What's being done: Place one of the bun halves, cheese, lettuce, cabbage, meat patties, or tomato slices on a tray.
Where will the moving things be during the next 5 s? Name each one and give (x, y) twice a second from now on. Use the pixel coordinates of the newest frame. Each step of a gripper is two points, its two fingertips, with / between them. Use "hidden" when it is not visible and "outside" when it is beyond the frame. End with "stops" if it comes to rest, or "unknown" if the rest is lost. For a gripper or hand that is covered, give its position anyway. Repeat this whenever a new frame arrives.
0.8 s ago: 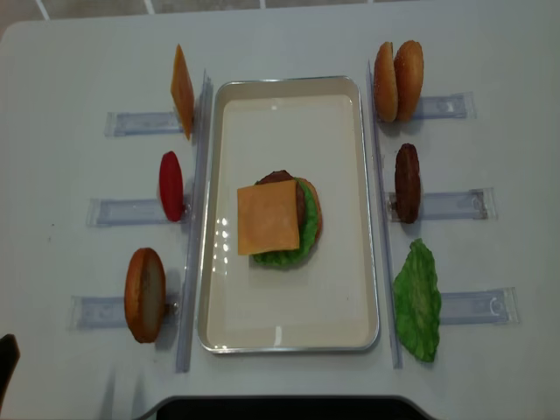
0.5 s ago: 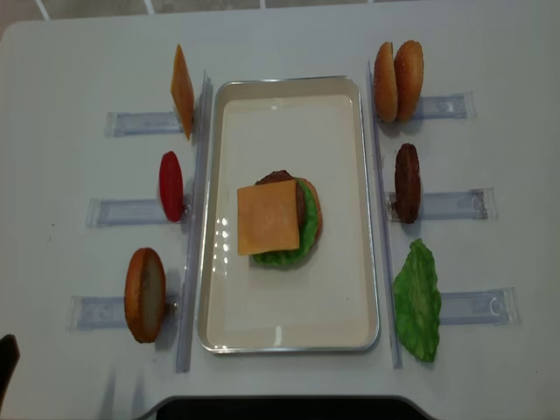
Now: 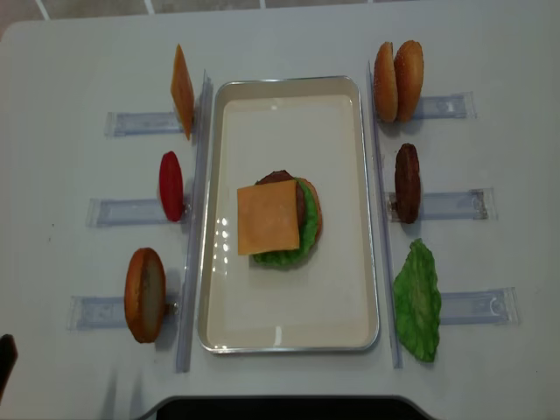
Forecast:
sesame top bun half: (386, 81) (386, 81) (386, 81) (386, 81) (386, 81) (386, 81) (386, 81) (386, 81) (388, 83) (380, 54) (334, 208)
left gripper: (10, 336)/(0, 338) (6, 339)/(0, 340) (2, 341)/(0, 342) stops
right gripper: outside outside outside outside (513, 71)/(544, 70) (449, 50)/(478, 49) (381, 61)/(411, 55) (369, 77)/(403, 69) (380, 91)/(400, 85) (371, 51)/(392, 46) (326, 207)/(347, 203)

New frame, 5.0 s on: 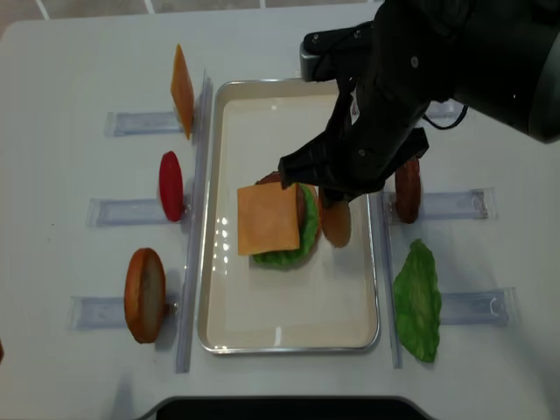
sesame top bun half: (334, 208) (287, 181) (260, 178) (261, 200) (266, 209) stops
right gripper: (326, 207)/(347, 203) (283, 180)/(297, 185) (258, 175)/(268, 186) (259, 195)/(269, 205) (269, 188)/(281, 200) (332, 136)/(357, 137) (444, 95)/(470, 90) (547, 89)/(558, 89) outside outside outside

